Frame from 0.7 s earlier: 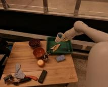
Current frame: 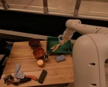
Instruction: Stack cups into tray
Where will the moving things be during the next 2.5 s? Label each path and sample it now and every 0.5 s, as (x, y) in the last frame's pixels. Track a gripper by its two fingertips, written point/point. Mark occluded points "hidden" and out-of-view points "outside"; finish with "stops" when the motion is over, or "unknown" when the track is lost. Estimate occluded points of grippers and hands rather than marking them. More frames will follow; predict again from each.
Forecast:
white cup with blue interior: (61, 39) (62, 40) (64, 43) (66, 45) (65, 46) (65, 46)
robot's right gripper: (66, 41)/(66, 42) (66, 42)/(67, 42) (68, 44)/(69, 45) (69, 46)/(71, 47) (66, 45)/(71, 51) (66, 45)/(71, 51)

